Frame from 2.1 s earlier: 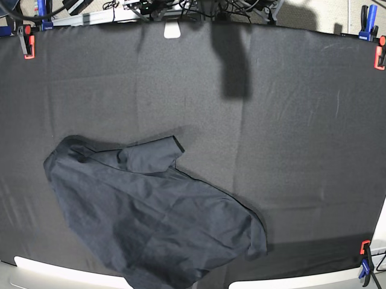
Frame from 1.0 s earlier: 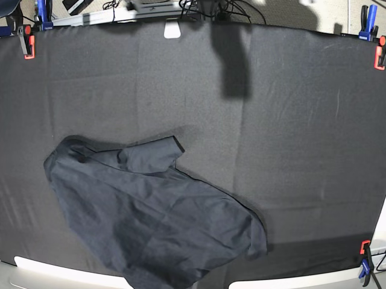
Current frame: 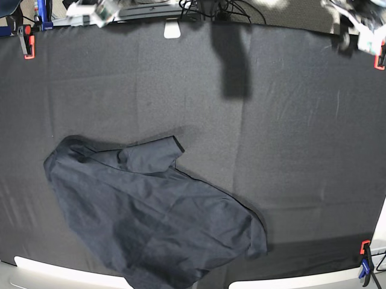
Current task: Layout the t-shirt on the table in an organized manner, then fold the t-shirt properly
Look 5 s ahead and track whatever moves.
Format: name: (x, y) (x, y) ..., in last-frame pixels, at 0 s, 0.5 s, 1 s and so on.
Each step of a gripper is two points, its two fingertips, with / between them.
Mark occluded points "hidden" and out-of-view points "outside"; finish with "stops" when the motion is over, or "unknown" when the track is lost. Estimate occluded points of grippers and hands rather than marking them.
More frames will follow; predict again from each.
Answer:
dark navy t-shirt: (153, 211) (153, 211) (153, 211) (153, 211) (152, 210) (151, 210) (148, 191) (144, 160) (144, 154) stops
robot's left gripper: (352, 54)/(340, 50) (371, 111)/(359, 105) (341, 129)/(329, 120) (336, 132)/(325, 124) (341, 137)/(330, 129) (342, 140)/(331, 132) (338, 140)/(326, 133) (317, 149)/(306, 142) (271, 179)/(261, 176) (257, 197)/(249, 198) (260, 197)/(252, 198)
robot's right gripper: (138, 6)/(130, 15) (118, 78)/(107, 87) (110, 118)/(91, 135) (99, 139)/(84, 155) (112, 142)/(104, 158) (98, 173)/(98, 174) (100, 115)/(99, 116) (98, 56)/(97, 56) (101, 54)/(100, 54) (99, 53)/(98, 54) (98, 55)/(97, 56)

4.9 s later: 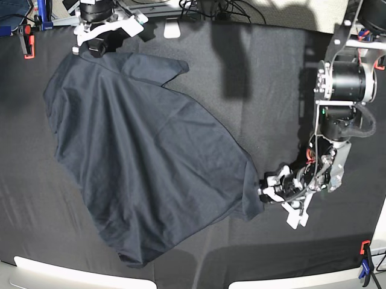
dark navy t-shirt: (144, 154) (144, 153) (169, 154) (207, 141) (217, 136) stops
robot's left gripper: (267, 197)/(258, 198) (250, 198)/(249, 198) (317, 172)/(316, 172) (358, 135)/(358, 135) (366, 113)/(365, 113) (358, 111)/(358, 111) stops
robot's right gripper: (99, 54)/(98, 54) (96, 56)/(96, 56) (90, 74)/(90, 74) (95, 74)/(95, 74) (113, 49)/(104, 64) (121, 58)/(114, 74) (142, 56)/(139, 72) (93, 83)/(93, 83) (105, 65)/(103, 70) (144, 50)/(137, 69) (152, 64)/(146, 82)

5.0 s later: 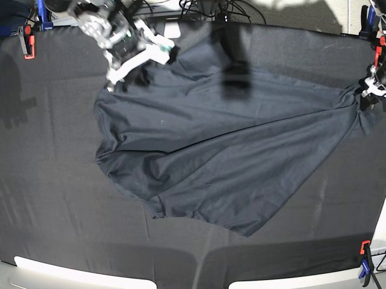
dark navy t-shirt: (218, 135) (218, 134) (214, 125) (213, 120) stops
robot's left gripper: (357, 109)/(356, 109) (357, 109)/(356, 109) (354, 91)/(353, 91) (362, 82)/(354, 83) (379, 102)/(367, 102) (357, 152)/(344, 150) (339, 167)/(325, 164) (339, 167)/(325, 164) (339, 168)/(325, 165) (339, 168)/(325, 165) (339, 165)/(325, 162)
robot's right gripper: (152, 64)/(146, 82) (125, 75)/(125, 76) (92, 62)/(92, 62) (71, 64)/(71, 66) (64, 83)/(60, 96) (111, 139)/(97, 147) (144, 202)/(129, 207) (123, 214)/(110, 216) (127, 184)/(117, 186) (122, 195)/(122, 195) (142, 200)/(142, 200)

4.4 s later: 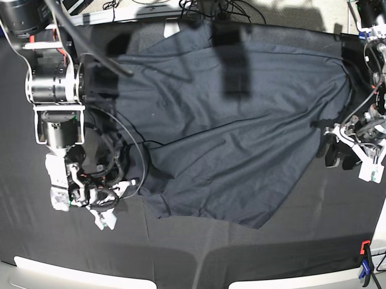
dark navy t-shirt: (213, 120) (213, 120) (213, 120) (213, 120) (213, 120) (213, 120) (213, 120) (213, 120) (212, 117) (208, 110) (205, 107)
robot's left gripper: (339, 168)/(325, 165) (339, 165)/(325, 162) (339, 165)/(325, 162) (339, 166)/(325, 163) (311, 193)/(299, 190) (283, 209)/(272, 207) (290, 195)/(279, 193) (273, 192)/(273, 192) (248, 176)/(248, 176) (230, 138)/(229, 137) (228, 116)/(218, 108)
robot's right gripper: (120, 189)/(120, 189) (137, 204)/(136, 204) (152, 178)/(143, 186) (151, 201)/(137, 210) (155, 176)/(141, 185) (134, 162)/(119, 169) (114, 146)/(95, 155) (112, 145)/(93, 154) (113, 147)/(94, 157) (113, 148)/(94, 157) (72, 146)/(53, 151)

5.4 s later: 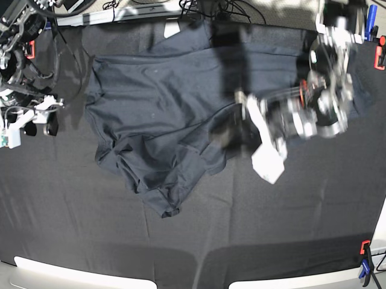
dark navy t-shirt: (205, 107) (205, 107) (205, 107) (209, 110) (215, 118) (224, 131) (226, 133) (229, 137) stops
robot's left gripper: (223, 157)/(212, 145) (222, 168)/(210, 158) (219, 180)/(208, 174) (207, 168)/(205, 168) (275, 229)/(274, 229) (326, 249)/(326, 249) (333, 250)/(333, 250) (342, 263)/(342, 263) (350, 267)/(336, 266) (343, 254)/(330, 254) (309, 238)/(295, 234)
robot's right gripper: (54, 136)/(36, 138) (59, 136)/(41, 138) (59, 136)/(41, 137) (62, 137)/(44, 139) (62, 137)/(44, 139) (62, 137)/(45, 138) (65, 137)/(48, 139) (65, 137)/(48, 139) (65, 137)/(48, 139) (73, 136)/(56, 139) (79, 181)/(65, 181)

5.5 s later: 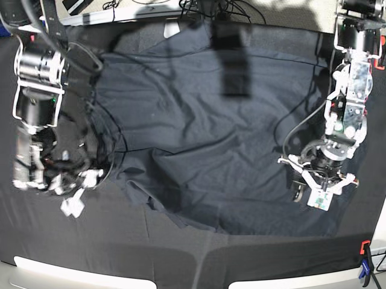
dark navy t-shirt: (230, 137) (230, 137) (233, 137) (236, 137) (237, 137) (237, 137) (237, 137) (235, 138) (218, 146) (205, 152) (204, 152)
robot's right gripper: (104, 174)/(91, 175) (114, 168)/(113, 169) (144, 198)/(143, 198) (215, 141)/(208, 151) (209, 161)/(194, 174) (134, 165)/(119, 172) (141, 181)/(127, 185) (130, 190)/(130, 190) (84, 246)/(83, 246) (82, 237)/(68, 246) (95, 226)/(80, 229)

